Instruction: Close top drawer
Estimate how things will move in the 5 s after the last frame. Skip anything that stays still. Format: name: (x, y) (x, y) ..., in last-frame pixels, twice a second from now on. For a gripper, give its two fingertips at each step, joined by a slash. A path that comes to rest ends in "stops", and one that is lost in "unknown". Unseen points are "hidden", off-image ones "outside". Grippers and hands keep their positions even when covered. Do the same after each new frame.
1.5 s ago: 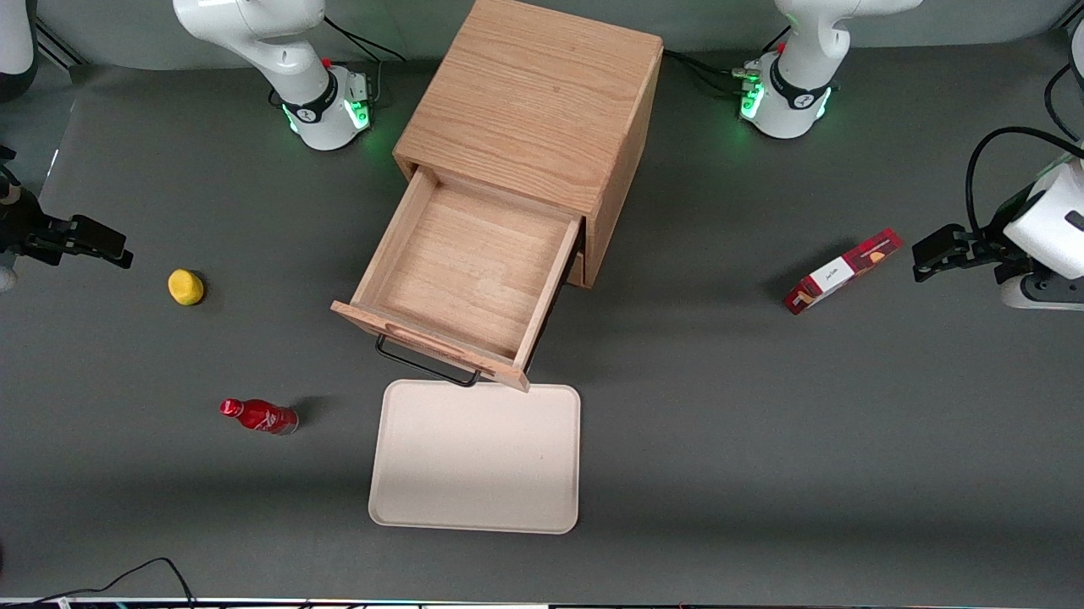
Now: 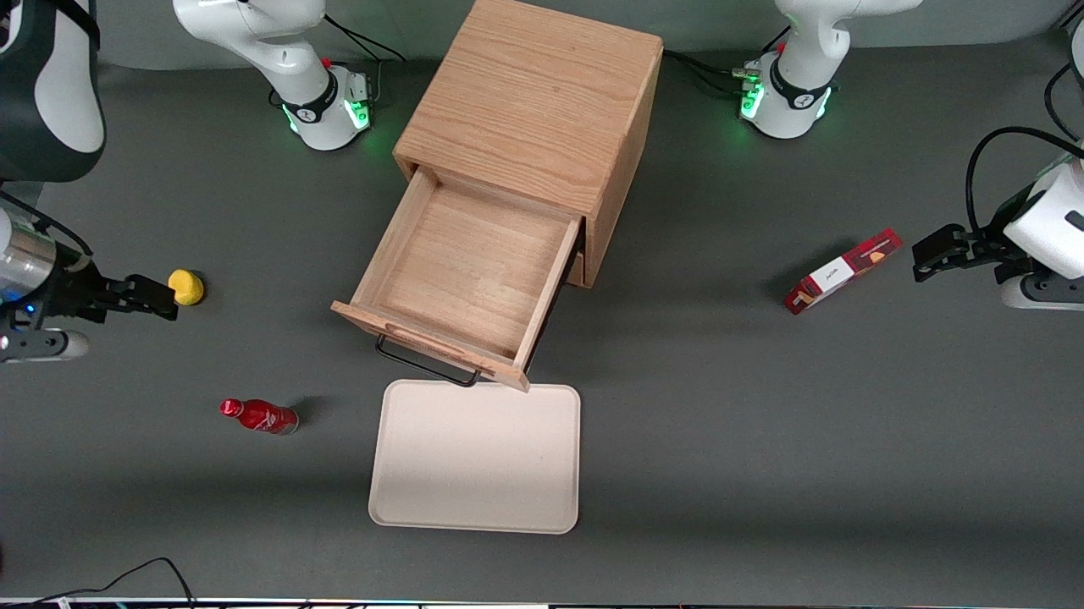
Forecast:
wooden top drawer: (466, 276) (466, 276) (466, 276) (466, 276) (466, 276) (466, 276) (466, 275) (467, 274) (470, 271) (476, 260) (486, 237)
gripper: (108, 317)/(174, 314) (140, 366)/(206, 341) (231, 395)/(282, 352) (318, 397)/(355, 350) (345, 395)/(379, 349) (367, 398)/(399, 354) (378, 396)/(409, 353) (384, 394)/(414, 352) (388, 391)/(418, 349) (398, 379)/(427, 337) (411, 356)/(439, 314)

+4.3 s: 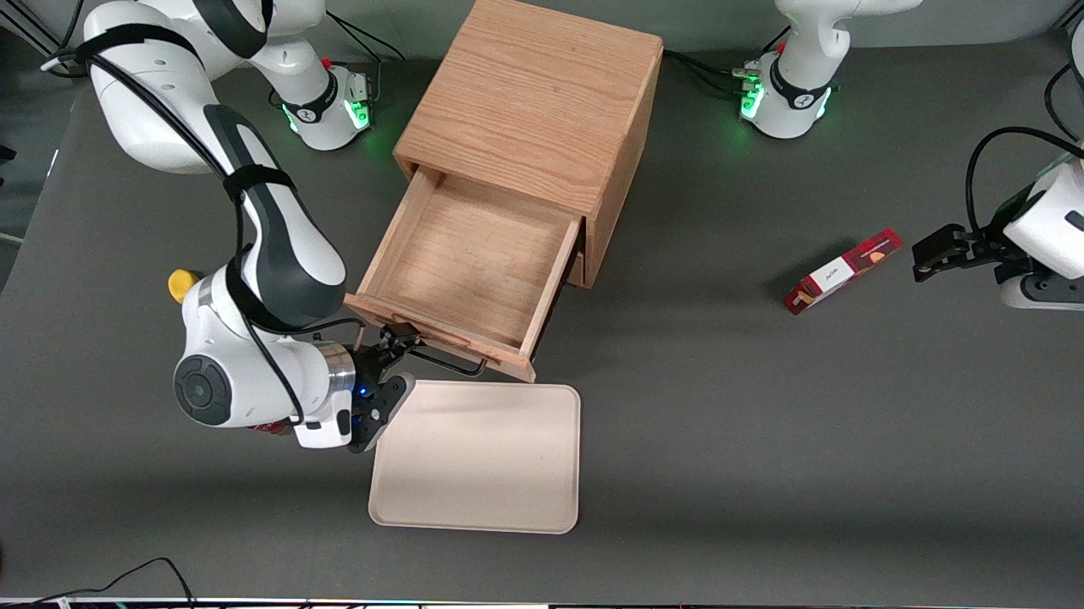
wooden top drawer: (473, 267) (483, 246) (492, 221) (501, 198) (509, 178) (515, 163) (520, 152) stops
gripper: (393, 386)/(422, 344) (407, 365)/(435, 322) (420, 338)/(447, 295) (431, 313)/(459, 270) (443, 292)/(472, 250) (445, 274)/(473, 231) (450, 260)/(478, 217) (453, 254)/(481, 213) (454, 252)/(483, 211) (454, 250)/(485, 208) (443, 244)/(478, 203)

